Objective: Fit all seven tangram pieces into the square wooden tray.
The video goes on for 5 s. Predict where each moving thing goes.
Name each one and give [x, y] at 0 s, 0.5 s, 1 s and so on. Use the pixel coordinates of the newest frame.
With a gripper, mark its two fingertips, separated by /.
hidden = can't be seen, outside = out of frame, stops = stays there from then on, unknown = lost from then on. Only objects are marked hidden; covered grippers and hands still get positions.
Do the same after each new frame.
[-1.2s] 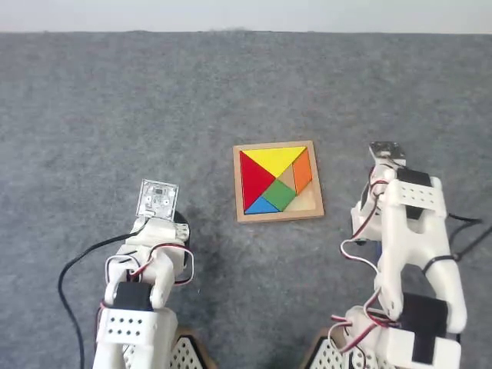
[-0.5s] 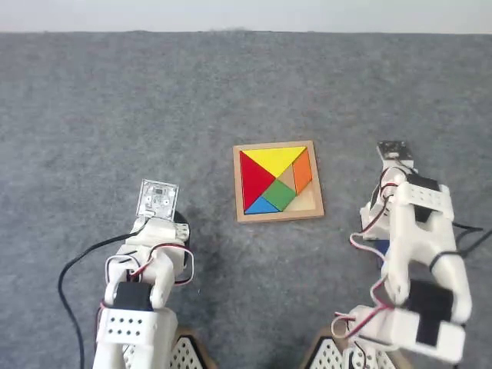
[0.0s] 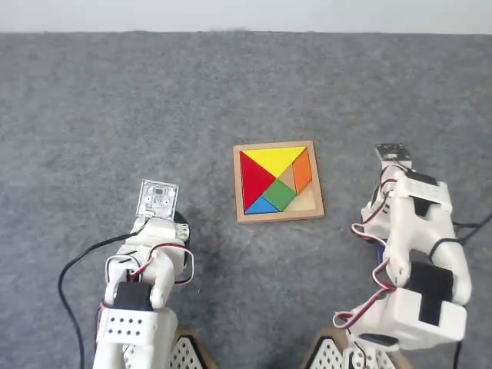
purple triangle tangram piece: [388, 251] [389, 251] [394, 254] [395, 256] [395, 256] [397, 258] [399, 256] [399, 254] [396, 252] stops
right gripper: [374, 241]/[394, 243] [379, 236]/[401, 243] [387, 244]/[407, 252] [385, 248]/[406, 256] [384, 257]/[405, 265] [383, 258]/[405, 266] [385, 255]/[406, 263] [386, 251]/[406, 259] [385, 244]/[405, 252] stops

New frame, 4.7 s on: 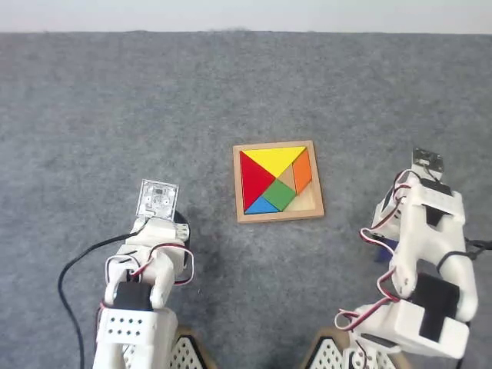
purple triangle tangram piece: [394, 251] [398, 249] [366, 220] [318, 194] [304, 191] [296, 197] [304, 199] stops
right gripper: [384, 241]/[403, 250] [388, 242]/[407, 251] [357, 211]/[376, 216] [308, 186]/[327, 190] [294, 185]/[313, 189] [286, 190]/[305, 194] [294, 190]/[313, 195] [297, 193]/[315, 198] [301, 187]/[322, 193] [304, 181]/[326, 186] [332, 183]/[352, 187]

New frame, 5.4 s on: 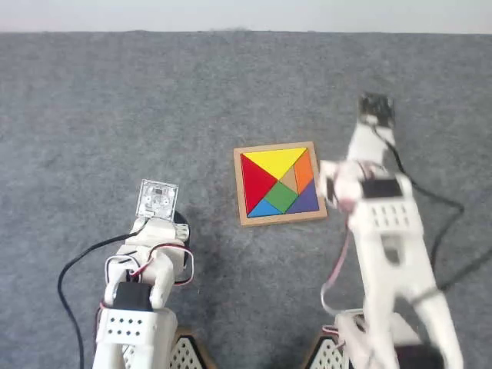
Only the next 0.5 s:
right gripper: [354, 185]/[374, 188] [359, 224]/[379, 225]

